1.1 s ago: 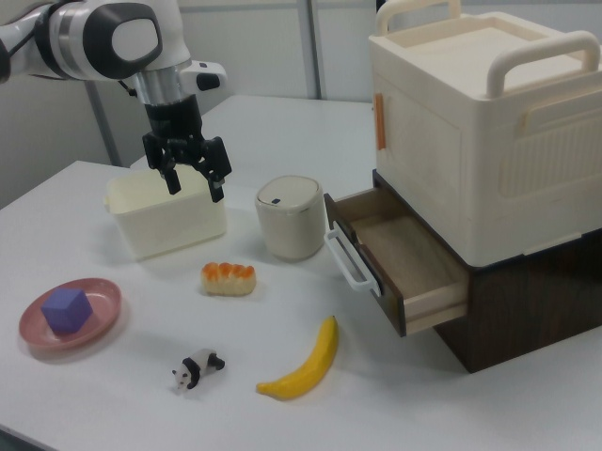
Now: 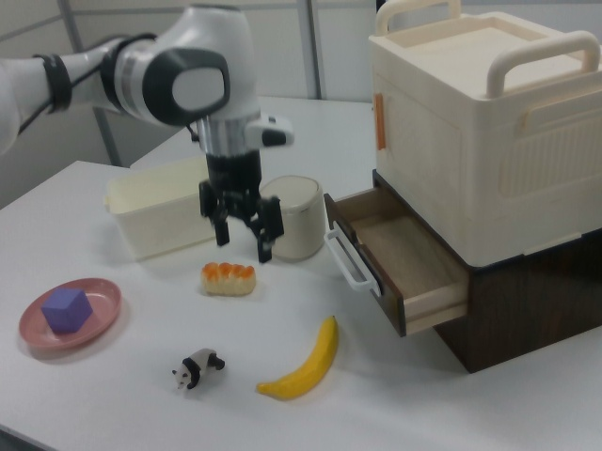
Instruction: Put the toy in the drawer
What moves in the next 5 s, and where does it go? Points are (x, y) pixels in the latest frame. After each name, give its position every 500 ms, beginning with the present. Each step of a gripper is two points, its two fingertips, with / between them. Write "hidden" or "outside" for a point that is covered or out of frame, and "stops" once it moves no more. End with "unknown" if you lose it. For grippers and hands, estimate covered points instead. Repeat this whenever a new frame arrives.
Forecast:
toy panda: (198, 369) (198, 369) (198, 369) (201, 353) (204, 337) (246, 293) (302, 239) (353, 199) (378, 220) (404, 241) (405, 241)
gripper: (266, 260)/(228, 246) (240, 346)/(204, 324) (220, 361)/(189, 336) (211, 368)/(194, 354) (214, 354)/(201, 345) (236, 269)/(222, 261) (297, 212)/(282, 207) (365, 191)/(349, 187) (390, 211)/(360, 203) (372, 195)/(332, 186) (288, 204)/(250, 197)

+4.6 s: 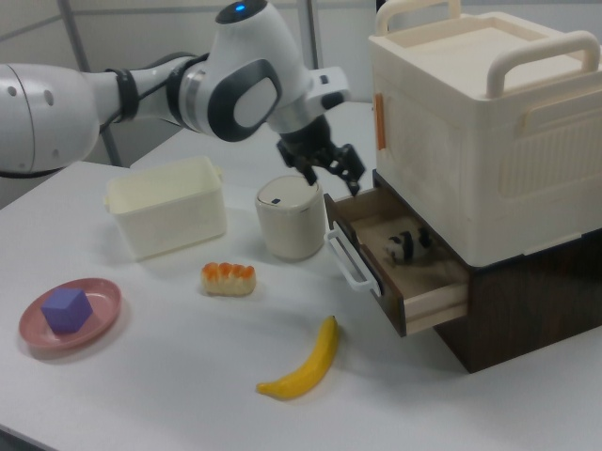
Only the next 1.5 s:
gripper: (354, 194)/(315, 185) (274, 206)/(237, 199) (230, 189)/(192, 182) (224, 191)/(187, 184)

